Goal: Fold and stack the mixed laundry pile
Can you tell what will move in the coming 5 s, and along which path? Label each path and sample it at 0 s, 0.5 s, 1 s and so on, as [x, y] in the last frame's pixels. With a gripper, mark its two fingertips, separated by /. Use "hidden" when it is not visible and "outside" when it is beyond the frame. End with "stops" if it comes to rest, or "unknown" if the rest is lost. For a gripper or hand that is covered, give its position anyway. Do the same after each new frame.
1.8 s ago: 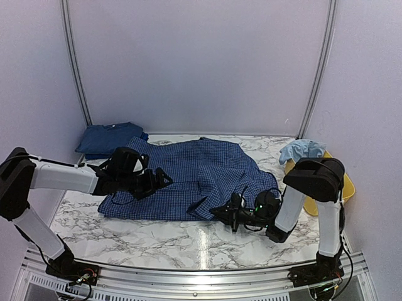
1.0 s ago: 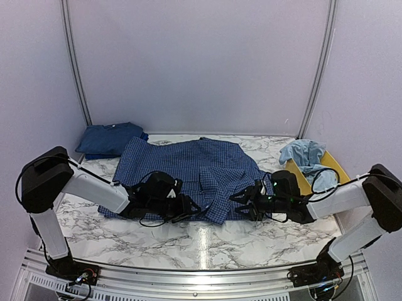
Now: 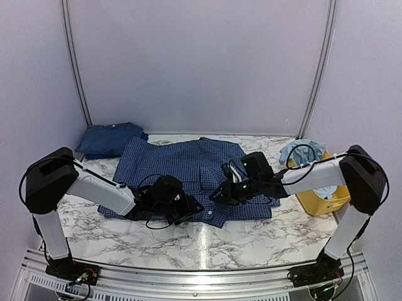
blue checked shirt: [187, 182] [187, 182] [187, 182] [187, 182] [187, 182] [187, 182] [187, 182] [189, 195] [194, 217] stops
robot's left gripper: [192, 215]/[203, 209] [198, 215]/[208, 210] [196, 208]/[196, 208] [160, 204]/[160, 204] [128, 191]/[128, 191] [118, 181]/[130, 186] [127, 178]/[144, 179] [130, 204]/[148, 203] [120, 228]/[140, 224] [132, 194]/[155, 189] [128, 191]/[151, 186]
robot's right gripper: [210, 198]/[215, 200] [215, 212]/[219, 213] [222, 202]/[228, 204] [242, 216]/[248, 218] [242, 216]/[249, 218] [248, 215]/[255, 217] [230, 195]/[236, 196] [233, 208]/[239, 207] [248, 221]/[255, 223] [235, 148]/[243, 150] [226, 167]/[235, 170]

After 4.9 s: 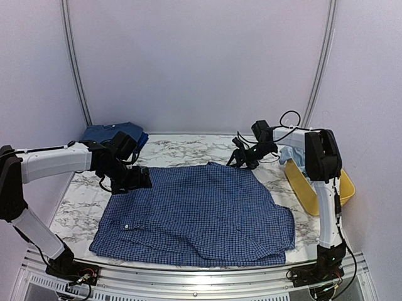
blue checked shirt: [194, 217] [195, 215] [194, 217] [193, 221] [193, 223] [193, 223] [194, 221] [196, 215] [199, 210] [199, 211] [197, 214]
robot's left gripper: [128, 191]/[151, 186] [128, 191]/[151, 186] [126, 195]/[149, 191] [124, 196]/[147, 192] [122, 194]/[145, 191] [120, 190]/[143, 187] [117, 189]/[139, 185] [112, 186]/[134, 181] [115, 179]/[136, 174] [134, 174]/[144, 172] [124, 168]/[141, 163]
robot's right gripper: [227, 167]/[237, 170] [222, 171]/[222, 171] [229, 149]/[229, 149] [220, 204]/[221, 203] [222, 191]/[229, 189] [229, 184]/[238, 185] [230, 174]/[230, 174] [241, 126]/[241, 126] [233, 114]/[233, 114] [232, 117]/[232, 117] [222, 148]/[222, 148]

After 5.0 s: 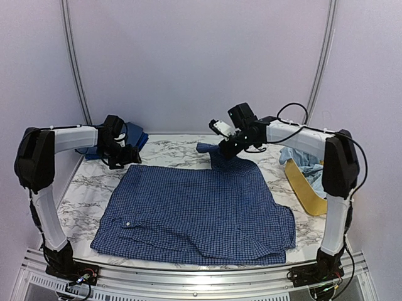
robot's left gripper: [124, 167]/[141, 162] [119, 175]/[137, 170] [121, 166]/[140, 161] [122, 167]/[141, 162] [121, 166]/[140, 160] [120, 166]/[139, 160] [121, 167]/[140, 162] [120, 167]/[139, 162] [118, 156]/[137, 154] [114, 157]/[133, 155] [114, 160]/[133, 158]
robot's right gripper: [221, 152]/[221, 152] [224, 190]/[232, 187] [229, 167]/[236, 169] [228, 174]/[236, 175] [230, 171]/[230, 171] [230, 166]/[235, 169] [224, 169]/[229, 172] [221, 165]/[221, 165] [233, 108]/[233, 108] [241, 114]/[250, 118] [231, 160]/[238, 163]

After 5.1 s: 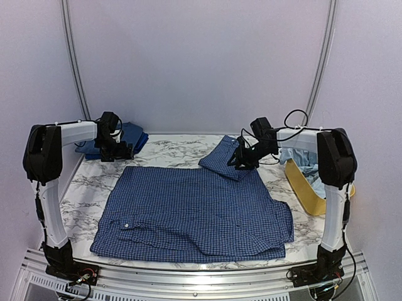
robot's left gripper: [114, 160]/[133, 158] [114, 161]/[133, 159] [113, 162]/[132, 159] [109, 162]/[125, 158] [116, 169]/[127, 166] [126, 168]/[131, 167] [129, 168]/[129, 168] [127, 166]/[127, 166] [122, 160]/[122, 160] [114, 170]/[114, 170] [112, 180]/[112, 180]
robot's right gripper: [229, 164]/[236, 167] [231, 171]/[240, 174] [232, 171]/[232, 171] [237, 162]/[237, 162] [238, 159]/[238, 159] [239, 149]/[239, 149] [236, 146]/[236, 146] [235, 128]/[235, 128] [245, 126]/[245, 126] [255, 135]/[255, 135] [265, 164]/[265, 164]

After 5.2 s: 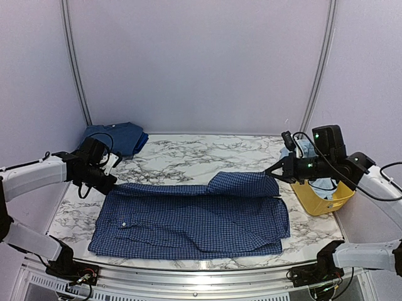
robot's left gripper: [112, 185]/[112, 185] [111, 189]/[111, 189] [101, 178]/[119, 193] [109, 164]/[130, 174] [114, 158]/[135, 168] [116, 158]/[137, 168] [117, 157]/[138, 168] [117, 153]/[138, 163] [140, 150]/[157, 163] [187, 156]/[199, 184] [214, 166]/[215, 168]
robot's right gripper: [266, 172]/[266, 172] [268, 186]/[268, 186] [257, 216]/[257, 216] [262, 193]/[271, 196] [268, 189]/[280, 191] [270, 195]/[280, 196] [266, 171]/[266, 171] [224, 136]/[224, 136] [230, 139]/[230, 139] [218, 158]/[218, 158] [223, 159]/[223, 159]

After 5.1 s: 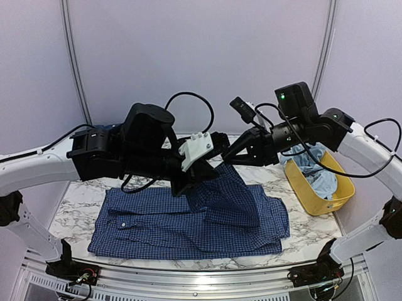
blue checked shirt: [192, 220] [190, 223] [190, 223] [190, 223] [190, 223] [190, 223] [190, 223] [180, 205] [183, 207] [187, 210] [190, 212]
robot's left gripper: [218, 176]/[218, 176] [224, 238]/[224, 238] [222, 206]/[222, 206] [160, 196]/[160, 196] [139, 201]/[139, 201] [115, 192]/[135, 189] [134, 186]/[158, 187] [125, 173]/[148, 169] [141, 171]/[162, 176] [148, 200]/[155, 204] [162, 214]/[174, 216]
robot's right gripper: [225, 161]/[224, 158] [241, 134]/[242, 133] [226, 178]/[231, 179] [232, 181]/[239, 182] [236, 197]/[243, 198] [239, 175]/[247, 175] [230, 211]/[238, 212] [217, 178]/[225, 178] [225, 161]/[233, 161] [230, 185]/[235, 186] [215, 159]/[219, 159]

